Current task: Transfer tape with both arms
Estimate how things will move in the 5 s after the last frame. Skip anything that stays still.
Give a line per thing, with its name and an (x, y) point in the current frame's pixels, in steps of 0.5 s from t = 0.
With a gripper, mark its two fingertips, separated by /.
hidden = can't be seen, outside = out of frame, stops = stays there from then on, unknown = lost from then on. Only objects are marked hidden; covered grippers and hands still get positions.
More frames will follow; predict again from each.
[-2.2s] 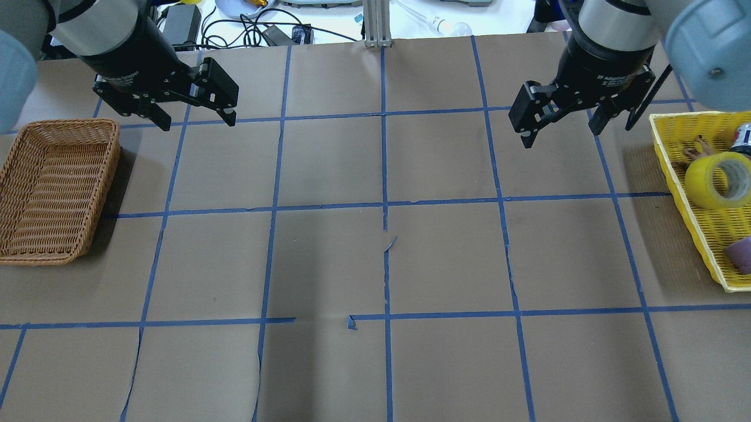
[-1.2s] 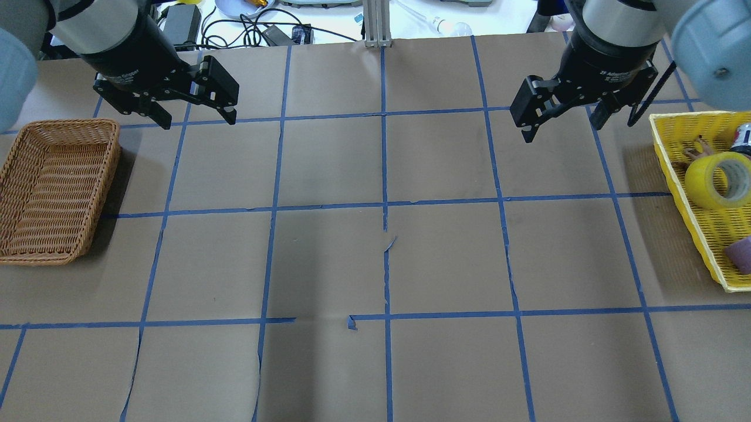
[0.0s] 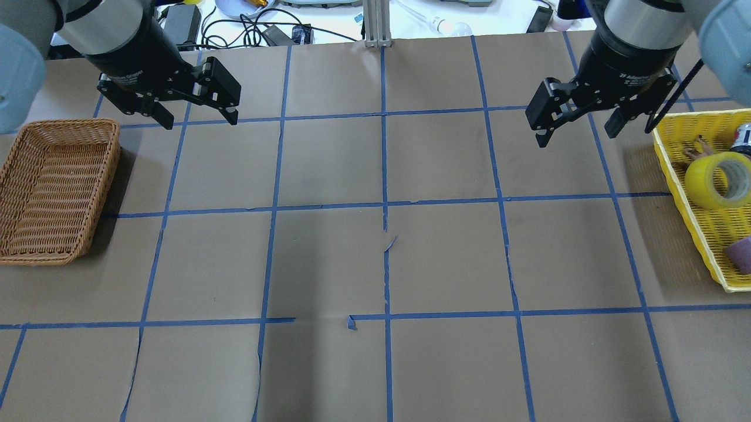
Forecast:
yellow tape roll: (719, 181) (719, 181) (719, 181) (719, 181) (719, 181) (719, 181) (725, 178) (731, 175) (735, 148) (624, 127) (471, 153)
robot's left gripper: (173, 124)/(232, 119) (163, 119)/(223, 115) (158, 119)/(219, 115) stops
robot's right gripper: (539, 143)/(602, 136) (533, 144)/(596, 139) (617, 110)/(685, 113) (722, 122)/outside (702, 147)/outside (708, 162)/outside (703, 156)/(747, 172) (713, 159)/(730, 166) (720, 132)/(732, 136) (597, 103)/(607, 109) (449, 132)/(456, 139)

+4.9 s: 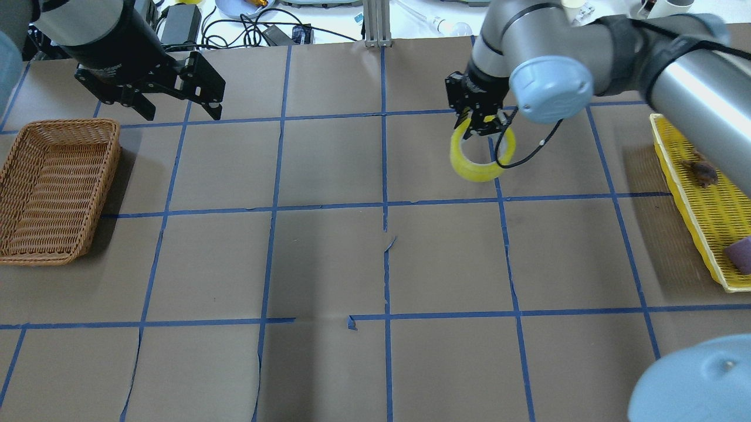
yellow tape roll: (482, 149) (408, 181) (386, 200) (386, 205) (385, 211) (385, 215) (385, 215) (385, 215) (385, 215) (382, 212) (370, 199)
robot's left gripper: (157, 116)/(217, 114) (155, 114)/(216, 115) (155, 116)/(215, 117) (162, 117)/(221, 117) (163, 117)/(222, 117) (172, 121)/(230, 119) (256, 133)/(307, 128) (321, 166)/(365, 162) (340, 195)/(382, 193) (352, 212)/(372, 211) (356, 219)/(366, 219)
robot's right gripper: (463, 127)/(471, 135) (392, 158)/(397, 166) (376, 176)/(380, 184) (375, 187)/(379, 195) (370, 169)/(382, 190) (431, 110)/(469, 138) (542, 96)/(601, 110) (557, 115)/(625, 128) (534, 128)/(602, 134) (530, 132)/(597, 134) (538, 134)/(606, 133)

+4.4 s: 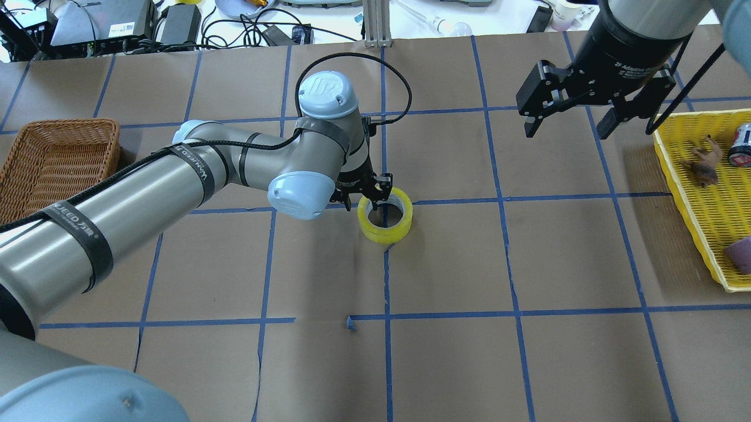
yellow tape roll: (385, 215) (373, 202) (360, 190) (304, 167) (137, 152) (63, 166) (56, 178) (64, 189) stops
robot's left gripper: (348, 207)/(377, 206) (355, 220)/(368, 220) (344, 197)/(354, 197) (243, 154)/(254, 155) (105, 144)/(115, 146) (34, 156)/(41, 159) (35, 172)/(41, 176) (47, 173)/(66, 181) (83, 134)/(119, 144) (178, 122)/(226, 131) (188, 116)/(247, 126)
robot's right gripper: (530, 132)/(597, 134) (534, 134)/(602, 134) (541, 134)/(609, 131) (532, 135)/(600, 133) (532, 137)/(599, 134) (532, 139)/(599, 136) (532, 139)/(599, 136) (532, 141)/(598, 138) (531, 145)/(598, 142) stops

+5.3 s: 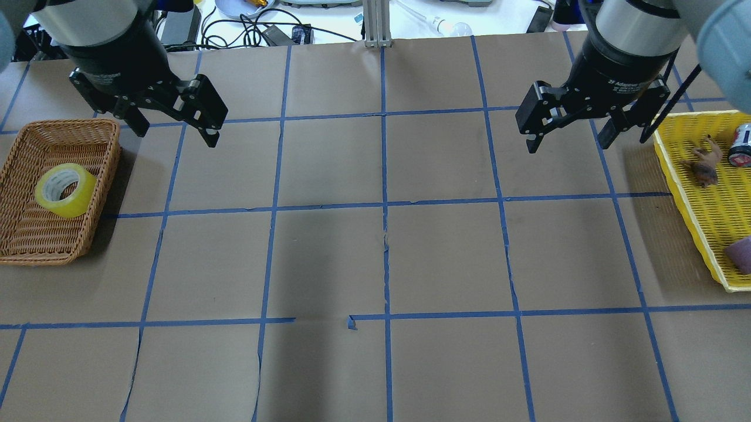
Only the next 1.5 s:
robot's left gripper: (149, 133)/(213, 142) (130, 125)/(195, 130) (143, 130)/(206, 132) (143, 132)/(206, 135)

